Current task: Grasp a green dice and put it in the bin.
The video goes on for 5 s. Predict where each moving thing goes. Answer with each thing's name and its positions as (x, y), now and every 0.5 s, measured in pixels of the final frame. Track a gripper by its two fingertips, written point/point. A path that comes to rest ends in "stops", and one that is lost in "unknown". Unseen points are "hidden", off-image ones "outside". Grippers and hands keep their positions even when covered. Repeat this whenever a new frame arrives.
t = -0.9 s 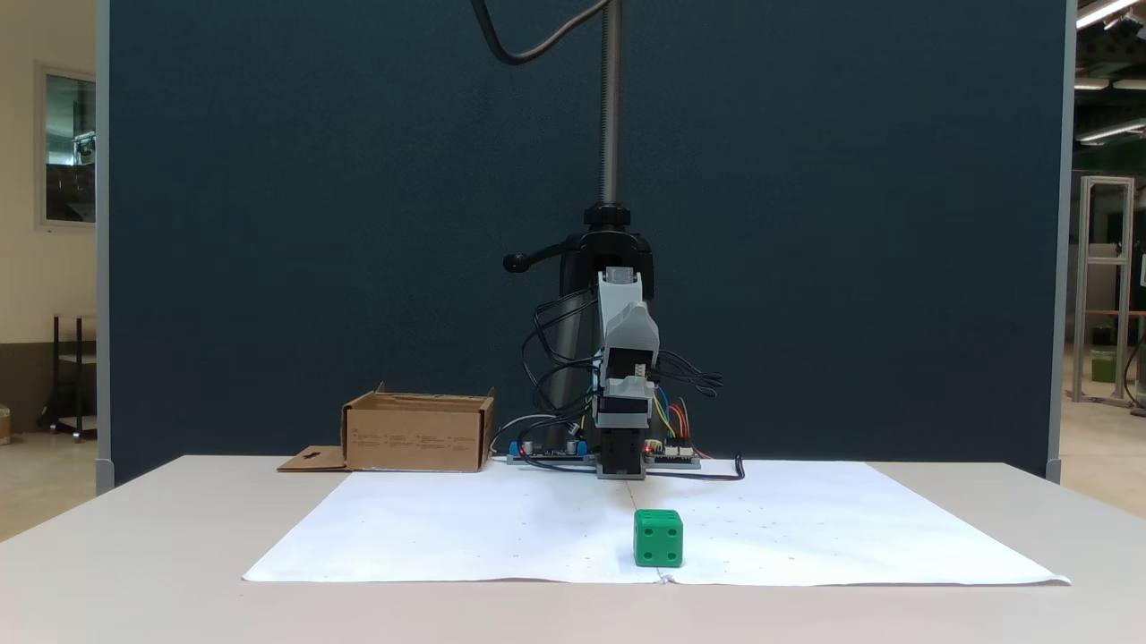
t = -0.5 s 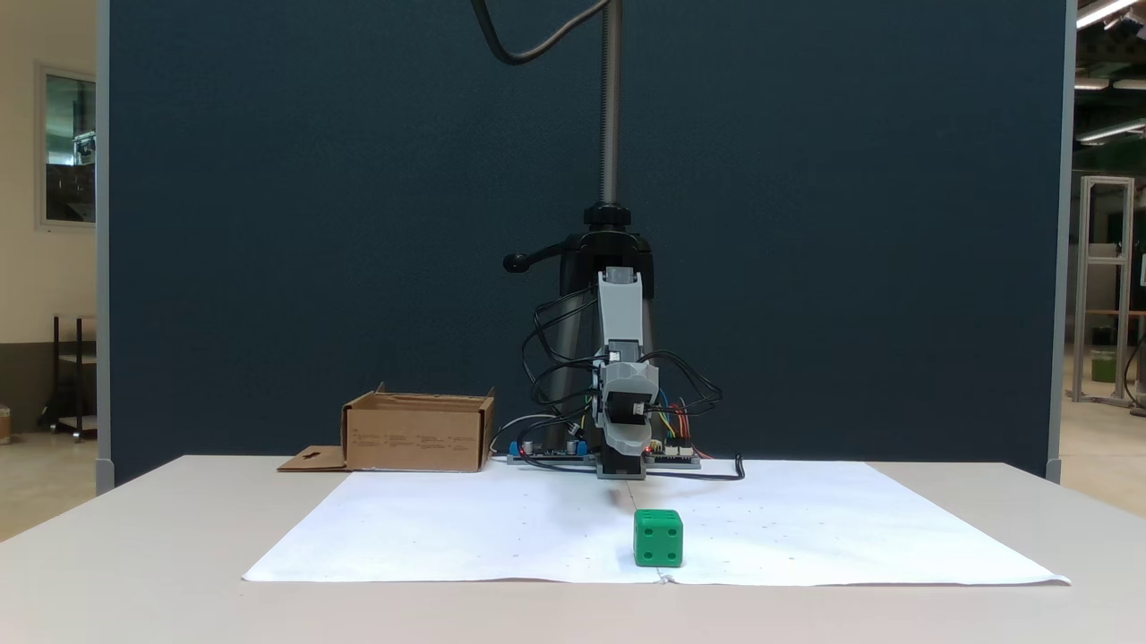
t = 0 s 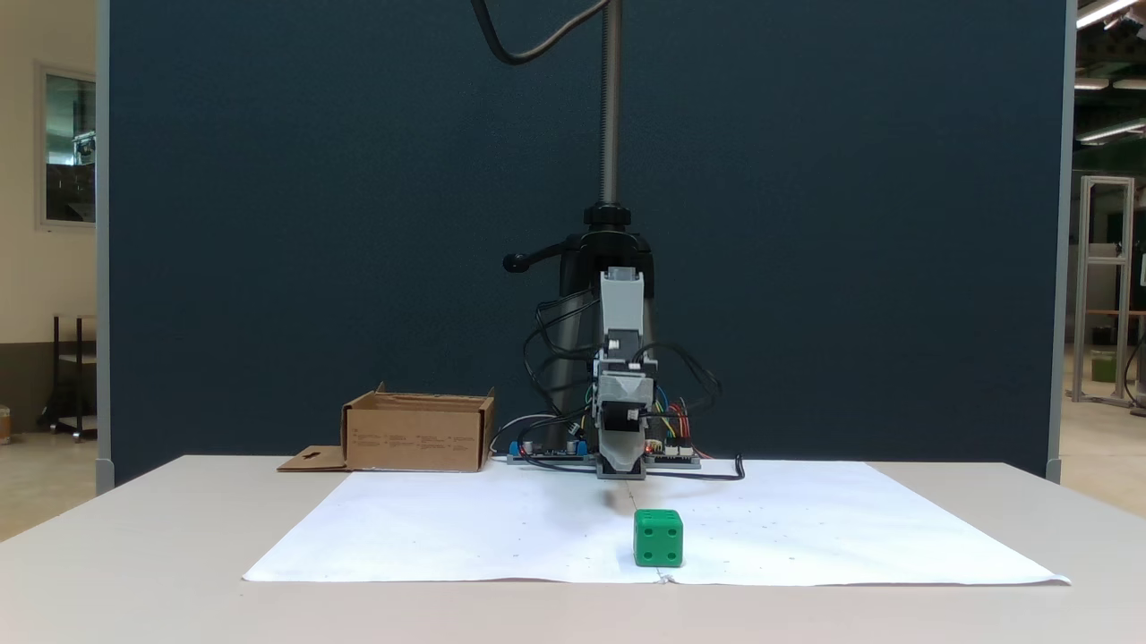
green dice: (659, 538) (659, 538) (659, 538) (659, 538) (659, 538) (659, 538) (659, 538) (659, 538) (659, 538) (655, 536) (595, 471)
gripper: (631, 311)/(636, 368) (623, 272)/(627, 331) (658, 334)/(651, 378) (673, 390)/(661, 427) (706, 428)/(686, 461) (707, 461)/(687, 489) (699, 498)/(680, 518) (698, 527)/(679, 543) (697, 541)/(679, 555) (676, 551)/(667, 560) (580, 453)/(581, 472)

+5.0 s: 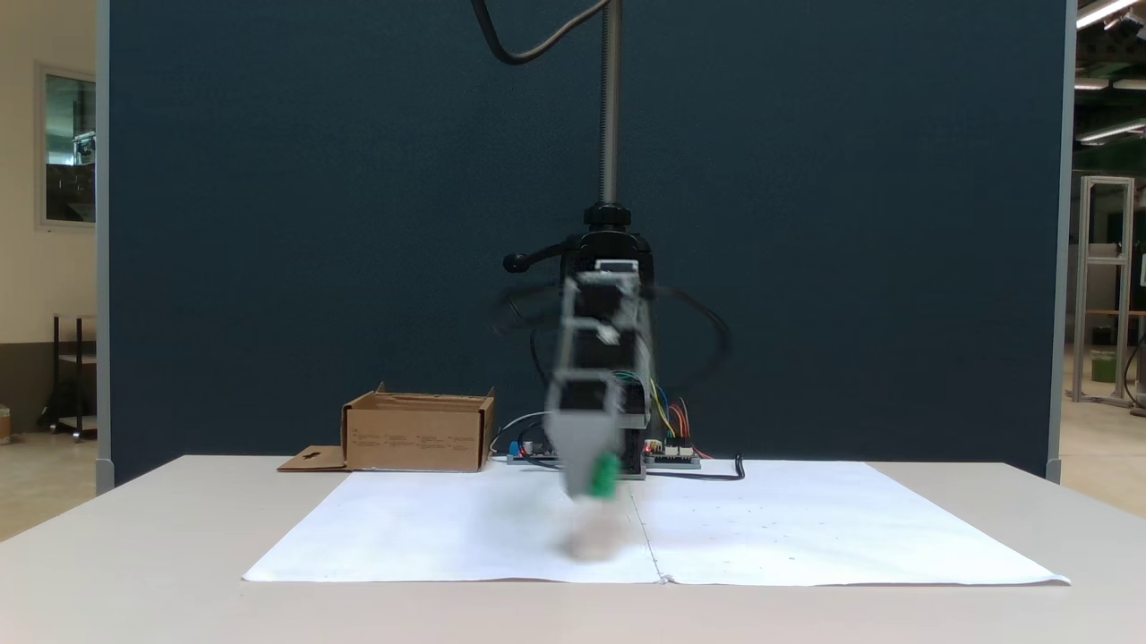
green dice: (595, 471) (428, 329) (428, 326) (424, 383) hidden hidden hidden hidden hidden hidden hidden
gripper: (580, 453)/(581, 472) (342, 268)/(358, 294) (362, 290)/(376, 307) (362, 359)/(373, 373) (355, 365)/(379, 390) (305, 248)/(325, 289) (392, 138)/(400, 203) (621, 311)/(612, 364) (652, 326)/(646, 383) (639, 328)/(641, 386) (636, 320)/(639, 377)

